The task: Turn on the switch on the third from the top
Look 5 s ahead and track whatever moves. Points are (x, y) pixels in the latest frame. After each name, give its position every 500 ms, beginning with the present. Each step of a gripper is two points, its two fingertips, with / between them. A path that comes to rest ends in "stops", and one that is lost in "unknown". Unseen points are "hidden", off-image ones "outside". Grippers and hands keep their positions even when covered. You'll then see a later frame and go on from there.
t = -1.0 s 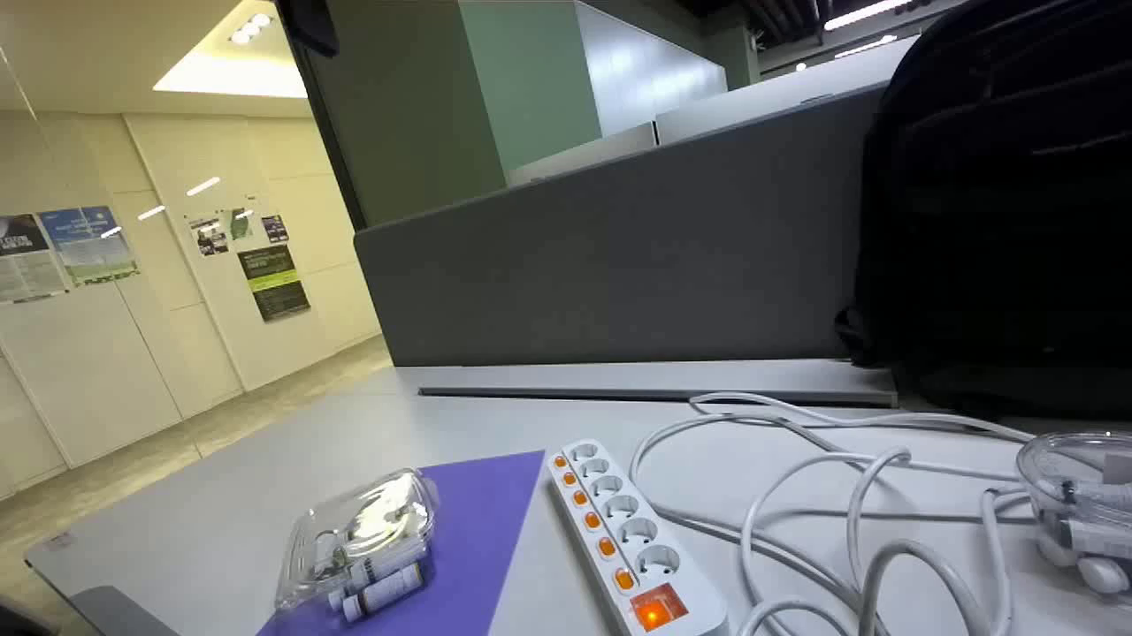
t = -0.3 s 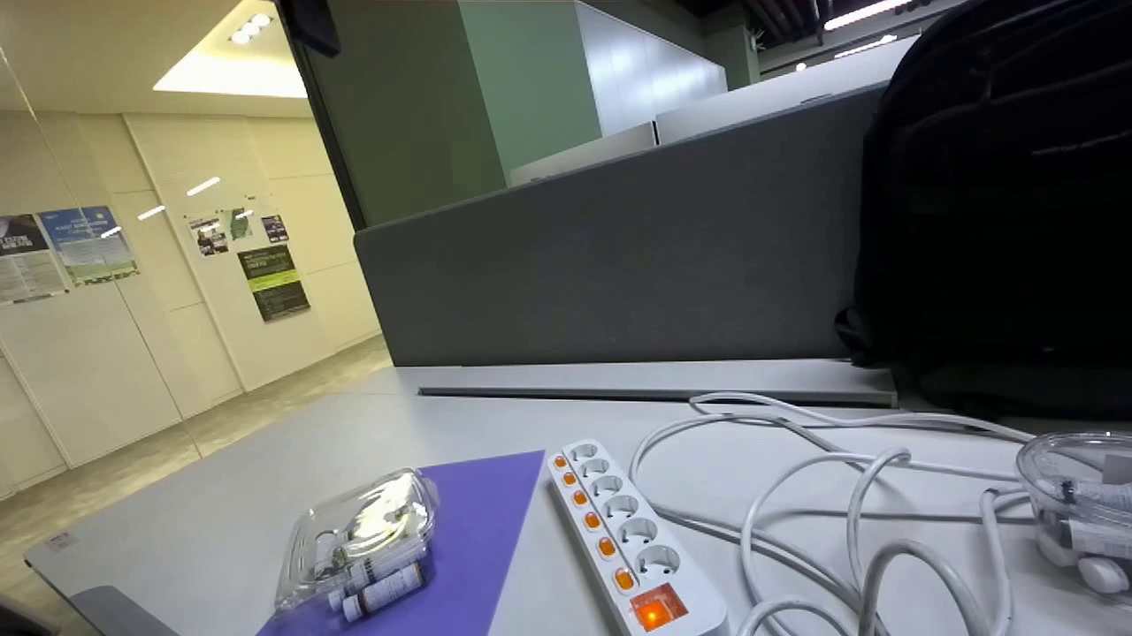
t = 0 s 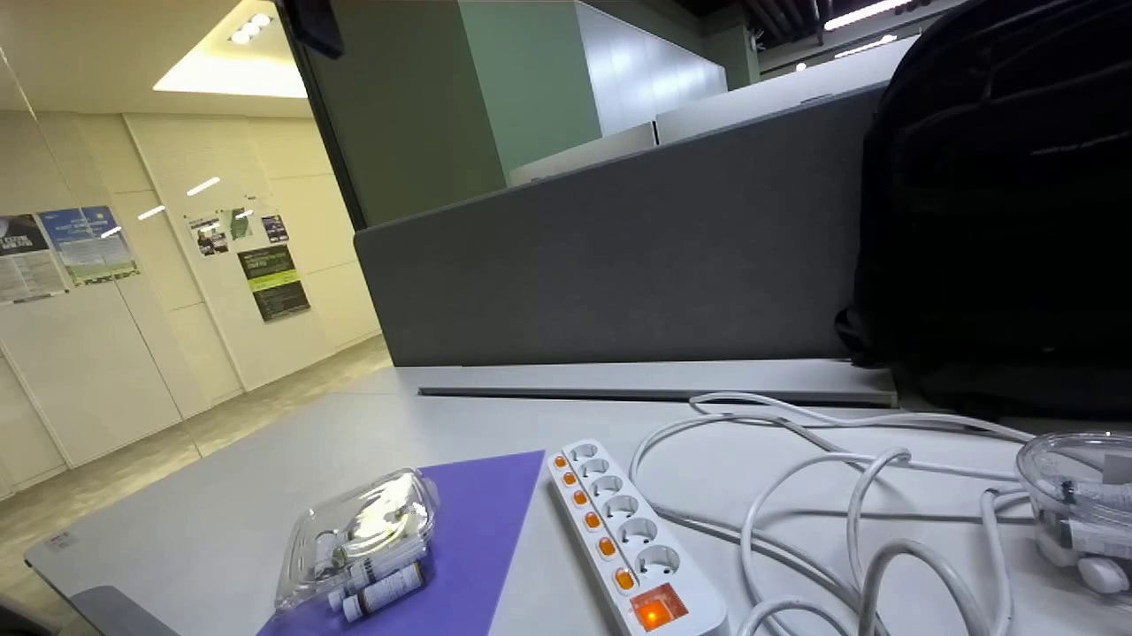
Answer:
black two-finger robot gripper: (334, 53)/(451, 0) (462, 154)/(576, 77) (490, 320)/(547, 307) (517, 364)/(555, 356) (544, 408)/(563, 405) (566, 428)/(577, 427) (574, 458)/(585, 455) (571, 490)/(580, 487) stops

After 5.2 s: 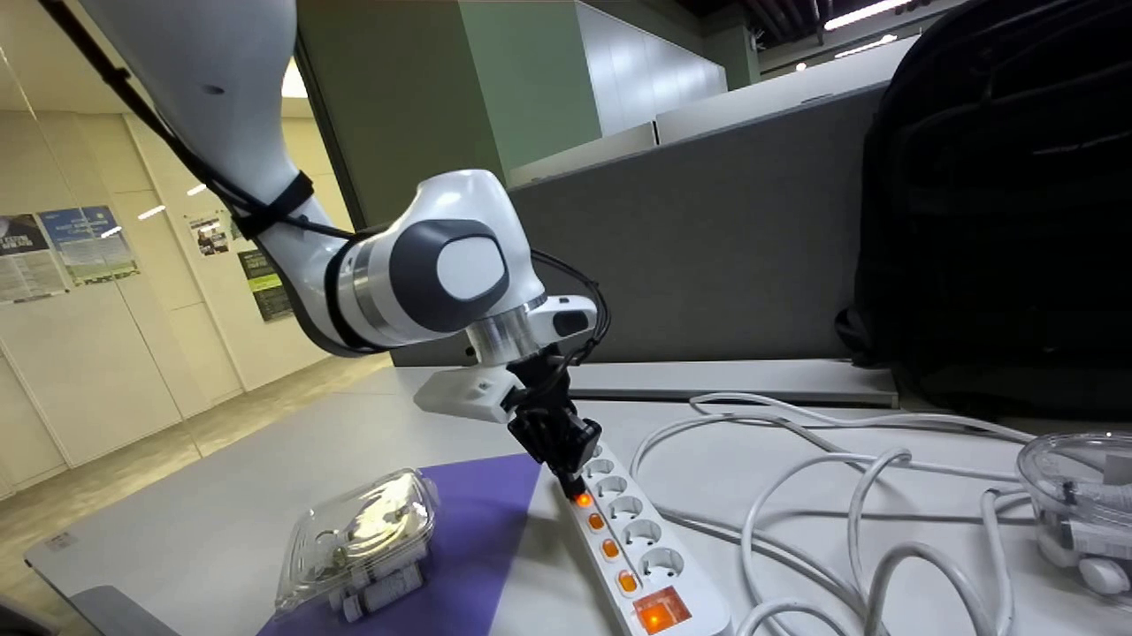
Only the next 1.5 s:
black two-finger robot gripper: (571, 498)/(582, 495) (574, 497)/(585, 495) (566, 474)/(582, 475) (555, 442)/(580, 447)

